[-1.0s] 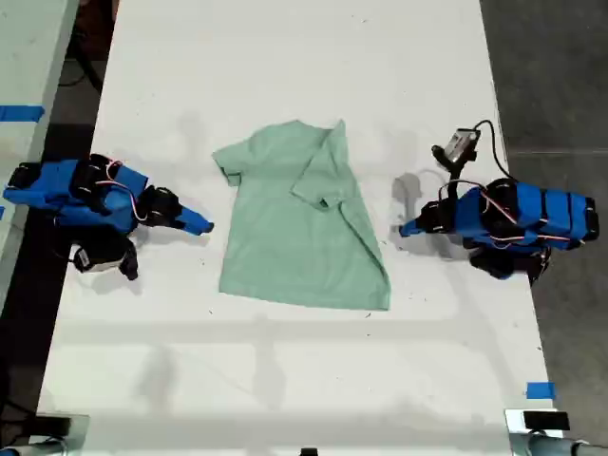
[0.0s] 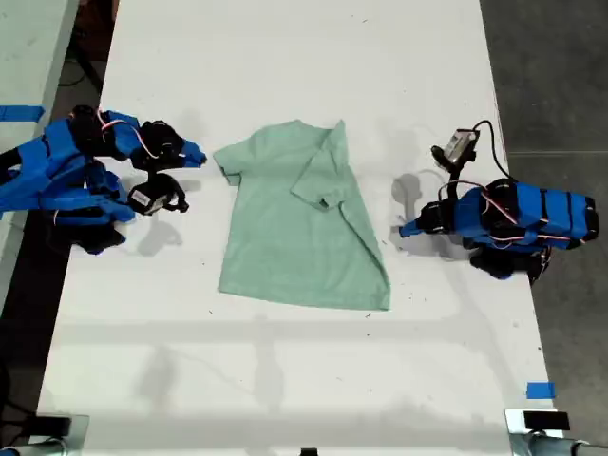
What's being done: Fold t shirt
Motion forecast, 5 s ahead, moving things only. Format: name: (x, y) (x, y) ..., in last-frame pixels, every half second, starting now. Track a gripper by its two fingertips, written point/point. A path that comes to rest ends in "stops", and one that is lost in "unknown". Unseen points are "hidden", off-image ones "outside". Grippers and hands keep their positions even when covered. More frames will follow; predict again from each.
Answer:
robot's left gripper: (204, 165)/(204, 165) (203, 153)/(219, 148) (207, 160)/(222, 156) (224, 167)/(226, 167) (217, 163)/(218, 163) (260, 130)/(260, 130) (291, 165)/(292, 165) (294, 170)/(310, 169) (233, 136)/(245, 129) (205, 190)/(205, 190) (205, 190)/(205, 190)

